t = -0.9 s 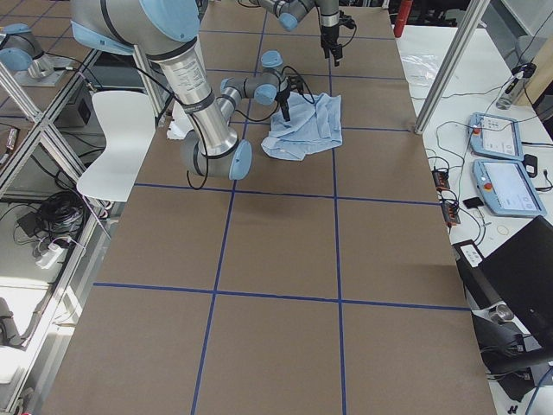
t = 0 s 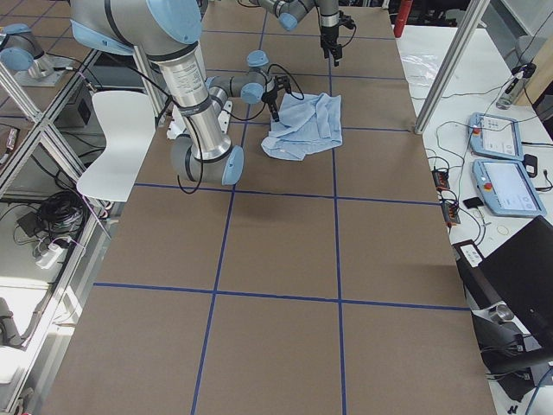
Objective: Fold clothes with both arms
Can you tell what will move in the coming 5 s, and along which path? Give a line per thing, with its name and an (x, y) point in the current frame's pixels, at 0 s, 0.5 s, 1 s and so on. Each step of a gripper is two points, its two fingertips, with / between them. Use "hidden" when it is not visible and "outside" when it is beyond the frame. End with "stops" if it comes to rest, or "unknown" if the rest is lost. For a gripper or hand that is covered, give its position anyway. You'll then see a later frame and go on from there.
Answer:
robot's left gripper: (327, 59)/(336, 66) (327, 59)/(336, 67) (327, 59)/(336, 67) (327, 60)/(336, 67) (327, 60)/(336, 67) (327, 60)/(337, 67) (327, 57)/(336, 64) (332, 38)/(336, 47) (337, 8)/(335, 19) outside outside
robot's right gripper: (274, 111)/(278, 122) (275, 116)/(276, 121) (278, 115)/(278, 116) (302, 114)/(302, 114) (331, 131)/(331, 131) (342, 138)/(342, 138) (340, 137)/(346, 144) (347, 151)/(357, 166) (346, 188)/(358, 208) (334, 217)/(346, 243) (326, 234)/(336, 261)

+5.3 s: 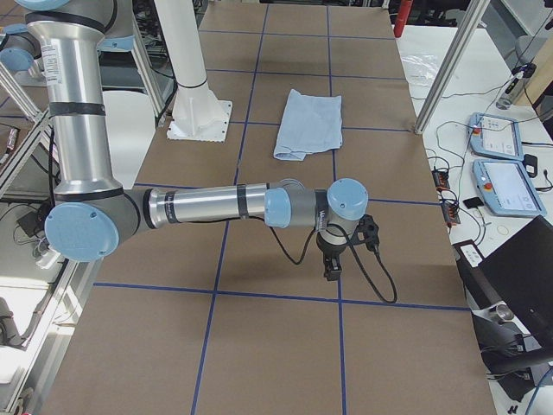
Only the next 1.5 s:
robot's right gripper: (321, 245)/(327, 274) (310, 258)/(310, 290) (303, 263)/(301, 295) (303, 263)/(302, 295)

